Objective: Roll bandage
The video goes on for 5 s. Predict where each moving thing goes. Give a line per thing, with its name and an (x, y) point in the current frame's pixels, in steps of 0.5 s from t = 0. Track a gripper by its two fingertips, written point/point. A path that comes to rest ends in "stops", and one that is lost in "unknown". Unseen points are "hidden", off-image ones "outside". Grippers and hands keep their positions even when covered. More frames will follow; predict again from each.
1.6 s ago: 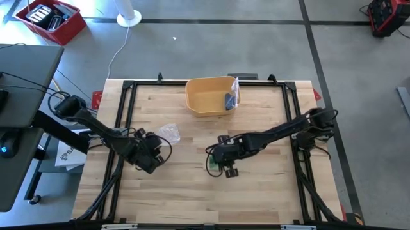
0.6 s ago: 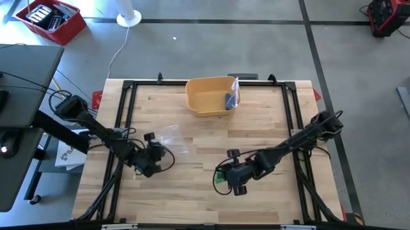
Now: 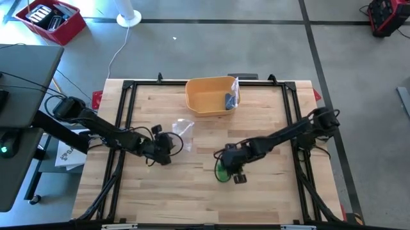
green bandage: (224, 171) (229, 167) (231, 164) (231, 164) (231, 164) (231, 164) (231, 164) (231, 164) hidden (231, 164) (231, 164)
clear plastic bag: (181, 135) (183, 134) (185, 135) (194, 145) (203, 158) (206, 164) (206, 161) (204, 164) (201, 162) (199, 158) (201, 157)
robot's left gripper: (173, 139)/(175, 145) (164, 135)/(167, 140) (177, 140)/(179, 143) (176, 160)/(176, 162) (188, 176)/(188, 179) (195, 160)/(196, 165) (196, 150)/(197, 154) (197, 157)/(198, 160) (196, 158)/(197, 162) (185, 145)/(186, 148) (198, 150)/(199, 156)
robot's right gripper: (227, 171)/(226, 168) (203, 152)/(205, 145) (186, 141)/(189, 136) (189, 153)/(189, 153) (212, 163)/(212, 163) (210, 162)/(210, 160) (219, 163)/(219, 159) (217, 179)/(214, 173) (212, 165)/(210, 160) (215, 156)/(215, 156) (206, 155)/(206, 155)

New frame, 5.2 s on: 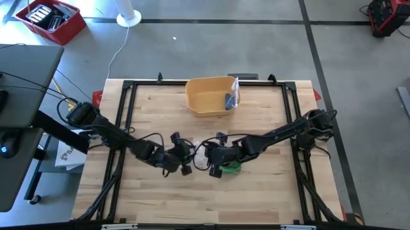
green bandage: (231, 164) (231, 164) (231, 164) (227, 167) (213, 166) (203, 161) (207, 165) (206, 163) (206, 161) stops
clear plastic bag: (202, 157) (200, 156) (194, 157) (192, 159) (193, 160) (192, 161) (195, 163) (197, 162) (199, 161) stops
robot's left gripper: (197, 147)/(198, 152) (192, 151)/(192, 152) (186, 153)/(186, 153) (186, 155)/(186, 155) (193, 158)/(193, 158) (198, 160)/(198, 160) (201, 158)/(201, 158) (202, 155)/(202, 155) (206, 157)/(206, 157) (202, 157)/(202, 157) (205, 161)/(205, 161)
robot's right gripper: (206, 155)/(206, 155) (210, 155)/(210, 152) (233, 162)/(233, 155) (232, 164)/(232, 157) (215, 169)/(215, 168) (210, 158)/(210, 157) (214, 163)/(214, 162) (212, 155)/(212, 154) (205, 160)/(205, 156) (210, 166)/(210, 157) (210, 168)/(209, 159)

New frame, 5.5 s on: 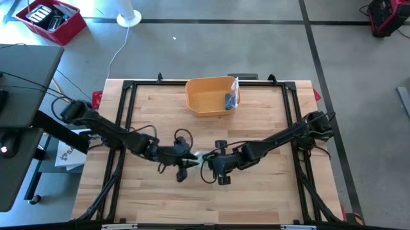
green bandage: (201, 162) (205, 169) (205, 172) (209, 165) (208, 168) (208, 172) (209, 174) stops
clear plastic bag: (199, 160) (202, 166) (201, 170) (206, 164) (204, 167) (205, 170) stops
robot's left gripper: (199, 160)/(200, 164) (190, 160)/(192, 166) (196, 164)/(197, 167) (197, 161)/(197, 162) (195, 165)/(195, 166) (198, 168)/(198, 169) (193, 168)/(193, 170) (198, 168)/(198, 168) (196, 166)/(196, 168) (198, 173)/(198, 175) (197, 169)/(197, 172)
robot's right gripper: (211, 165)/(211, 165) (208, 170)/(208, 170) (208, 172)/(208, 172) (219, 168)/(217, 163) (202, 171)/(202, 161) (202, 170)/(202, 168) (202, 169)/(202, 169) (202, 170)/(202, 170) (202, 170)/(202, 170) (203, 172)/(203, 172) (204, 172)/(204, 172)

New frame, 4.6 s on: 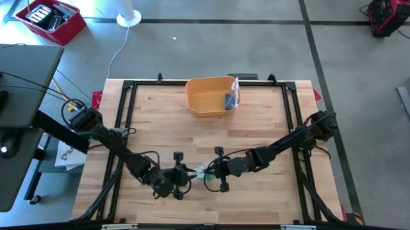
clear plastic bag: (205, 173) (206, 174) (209, 176) (207, 176) (206, 176) (207, 175) (204, 173) (200, 171) (199, 172) (199, 175) (197, 176)

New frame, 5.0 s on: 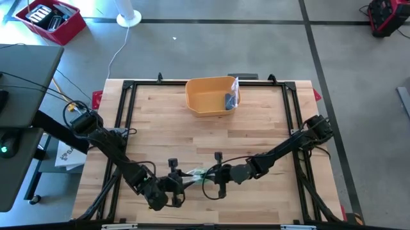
robot's left gripper: (194, 176)/(195, 182) (195, 176)/(196, 177) (198, 173)/(198, 178) (194, 173)/(195, 178) (195, 173)/(195, 173) (196, 173)/(196, 173) (196, 171)/(196, 171) (196, 172)/(196, 172) (189, 176)/(189, 176) (189, 176)/(189, 176) (191, 173)/(191, 173)
robot's right gripper: (200, 176)/(200, 176) (200, 176)/(200, 176) (200, 175)/(200, 175) (200, 176)/(200, 176) (201, 171)/(201, 168) (203, 177)/(202, 171) (199, 178)/(198, 171) (197, 171)/(197, 170) (213, 173)/(213, 171) (222, 173)/(222, 169) (204, 179)/(204, 172)

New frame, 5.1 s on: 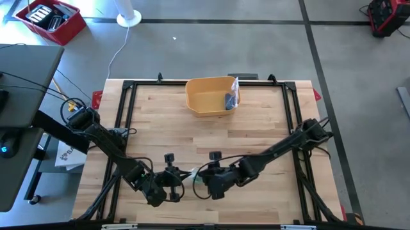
green bandage: (200, 178) (209, 135) (220, 95) (220, 101) stops
clear plastic bag: (198, 176) (206, 132) (217, 90) (221, 95) stops
robot's left gripper: (191, 173)/(191, 173) (175, 158)/(177, 162) (175, 160)/(177, 164) (177, 162)/(179, 166) (168, 150)/(169, 153) (161, 132)/(161, 132) (159, 119)/(159, 119) (158, 118)/(158, 118) (163, 127)/(163, 127) stops
robot's right gripper: (203, 177)/(203, 172) (213, 126)/(213, 126) (221, 88)/(221, 88) (224, 85)/(228, 85) (254, 105)/(256, 101) (264, 126)/(263, 125) (257, 138)/(257, 138) (258, 138)/(258, 138) (258, 139)/(258, 139) (256, 133)/(256, 133) (256, 133)/(256, 133)

